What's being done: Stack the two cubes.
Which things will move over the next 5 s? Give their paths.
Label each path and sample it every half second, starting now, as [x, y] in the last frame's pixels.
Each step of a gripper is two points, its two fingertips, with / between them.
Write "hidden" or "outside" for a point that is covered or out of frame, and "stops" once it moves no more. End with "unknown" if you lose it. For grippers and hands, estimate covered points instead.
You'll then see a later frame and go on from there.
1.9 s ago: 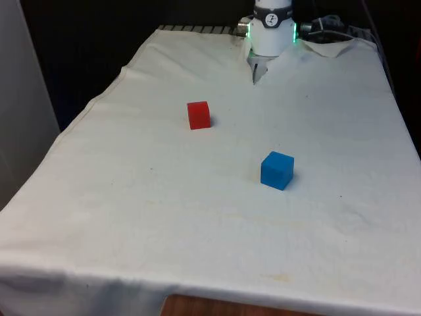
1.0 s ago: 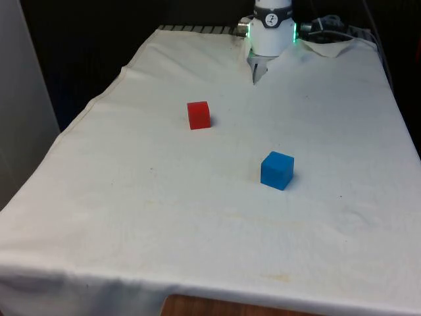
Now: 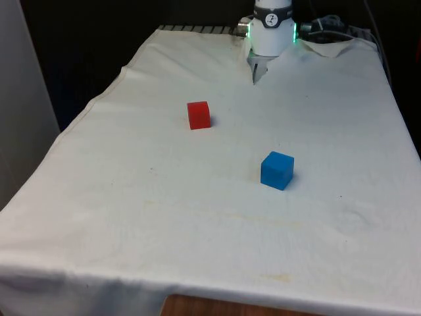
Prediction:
black two-finger gripper: outside outside [207, 27]/[252, 28] [197, 42]/[240, 43] [191, 56]/[234, 57] [185, 68]/[226, 69] [185, 81]/[225, 81] [184, 92]/[224, 92] [181, 100]/[220, 100] [177, 107]/[215, 107] [175, 111]/[213, 111]

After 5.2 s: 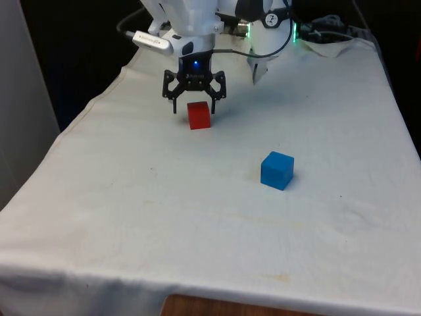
red cube: [199, 115] [195, 115] [194, 115] [196, 101] [198, 89] [201, 79] [207, 74] [214, 72] [219, 73] [222, 78] [230, 87]
black two-finger gripper: [175, 113]/[213, 113] [182, 118]/[208, 118] [182, 117]/[206, 117] [184, 104]/[209, 104] [185, 92]/[211, 92] [188, 83]/[215, 82] [193, 78]/[221, 76] [200, 76]/[229, 75] [204, 77]/[234, 75] [206, 82]/[236, 81] [214, 91]/[245, 88]

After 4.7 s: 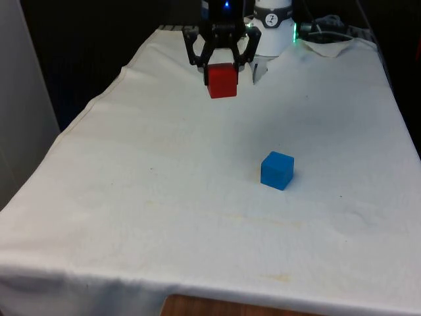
red cube: [222, 80] [235, 91] [248, 101] [262, 112] [270, 124] [275, 135] [278, 145] [278, 148] stops
black two-finger gripper: [207, 84]/[237, 83] [219, 95]/[250, 92] [232, 106]/[263, 101] [245, 116]/[277, 110] [253, 127]/[285, 121] [258, 139]/[289, 132] [262, 149]/[292, 141] [262, 151]/[291, 143] [262, 154]/[291, 145] [259, 153]/[293, 145] [253, 151]/[298, 144]

